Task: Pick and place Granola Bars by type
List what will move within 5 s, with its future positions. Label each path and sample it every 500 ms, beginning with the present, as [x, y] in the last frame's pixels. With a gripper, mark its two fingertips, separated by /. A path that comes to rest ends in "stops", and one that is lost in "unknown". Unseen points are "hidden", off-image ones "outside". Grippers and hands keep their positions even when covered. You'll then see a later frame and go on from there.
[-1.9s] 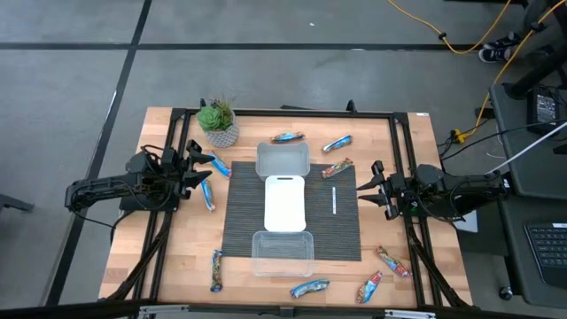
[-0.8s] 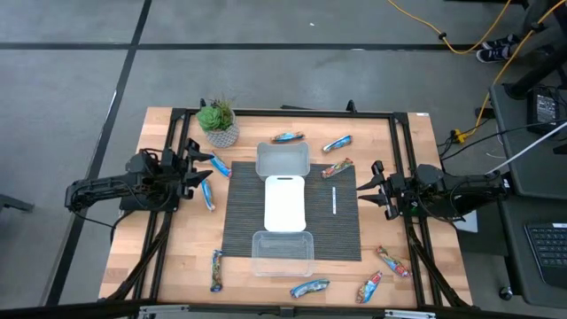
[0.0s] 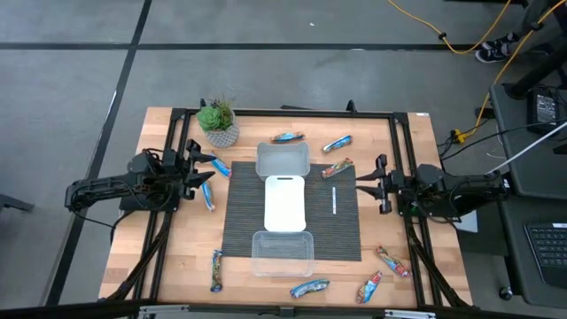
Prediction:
brown granola bar: [338, 167] [338, 167] [338, 167] [338, 167] [338, 167] [338, 167] [338, 168] [339, 168] [339, 164] [334, 145] [323, 134]
robot's right gripper: [356, 186]/[356, 179] [364, 167]/[365, 160] [375, 146]/[378, 140] [354, 160]/[356, 153] [344, 173]/[347, 156] [335, 175]/[337, 160] [333, 178]/[334, 162] [333, 177]/[334, 166] [338, 172]/[338, 170] [338, 153]/[338, 152] [338, 140]/[338, 139]

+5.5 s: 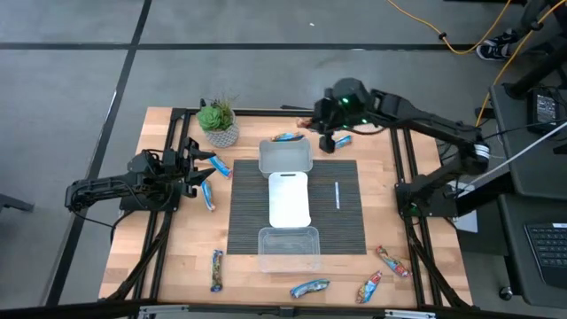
brown granola bar: [312, 122] [304, 134] [296, 145] [283, 159] [280, 163] stops
robot's right gripper: [305, 126]/[305, 124] [294, 147]/[294, 145] [289, 156]/[289, 154] [290, 155]/[290, 151] [299, 163]/[301, 155] [324, 173]/[327, 166] [361, 210]/[367, 205] [377, 243]/[383, 240] [380, 257]/[394, 250] [377, 259]/[390, 250] [381, 259]/[386, 255]

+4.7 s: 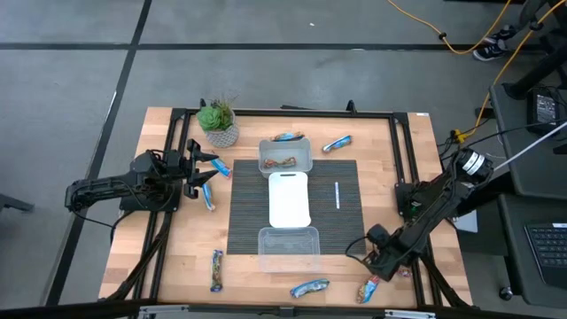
red and blue granola bar: [393, 261] [393, 265] [383, 254] [365, 216] [347, 179] [328, 155] [311, 143] [299, 137] [290, 142] [289, 150] [289, 152]
robot's right gripper: [377, 260]/[389, 251] [382, 260]/[384, 259] [373, 250]/[374, 249] [352, 205]/[353, 204] [337, 182]/[338, 181] [315, 150]/[316, 148] [307, 138]/[307, 136] [296, 139]/[296, 138] [282, 146]/[282, 145] [282, 155]/[282, 153] [283, 157]/[284, 151]

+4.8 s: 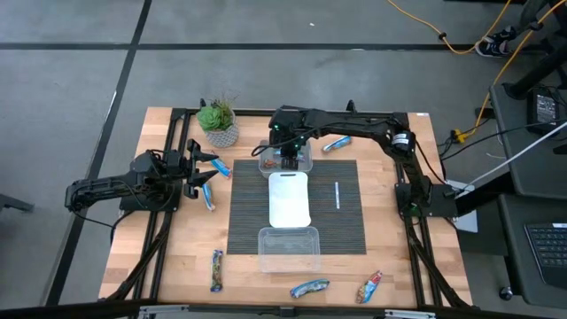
blue and silver granola bar: [337, 144] [337, 144] [337, 144] [337, 144] [337, 144] [337, 144] [338, 146] [338, 144] [339, 144] [327, 151] [314, 159]
robot's right gripper: [282, 156]/[282, 152] [300, 150]/[300, 144] [321, 136]/[322, 130] [333, 151]/[333, 145] [329, 150]/[329, 140] [332, 152]/[332, 138] [334, 153]/[333, 145] [332, 145]/[332, 144] [333, 146]/[333, 144] [330, 145]/[330, 143] [312, 157]/[312, 156]

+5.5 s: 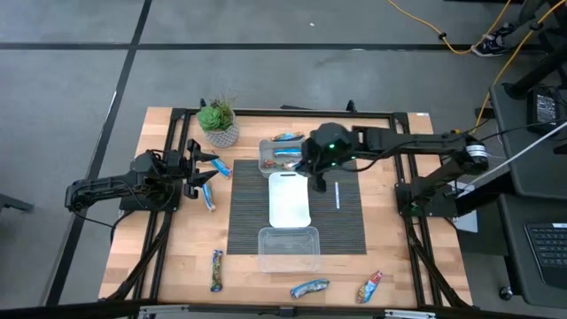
blue and silver granola bar: [301, 167] hidden hidden [291, 200] stops
robot's right gripper: [295, 170]/[295, 169] [290, 185]/[289, 184] [288, 196]/[287, 195] [285, 199]/[284, 197] [291, 202]/[288, 192] [306, 196]/[307, 187] [329, 217]/[336, 209] [352, 241]/[360, 236] [366, 271]/[375, 267] [369, 286]/[386, 277] [367, 283]/[384, 274]

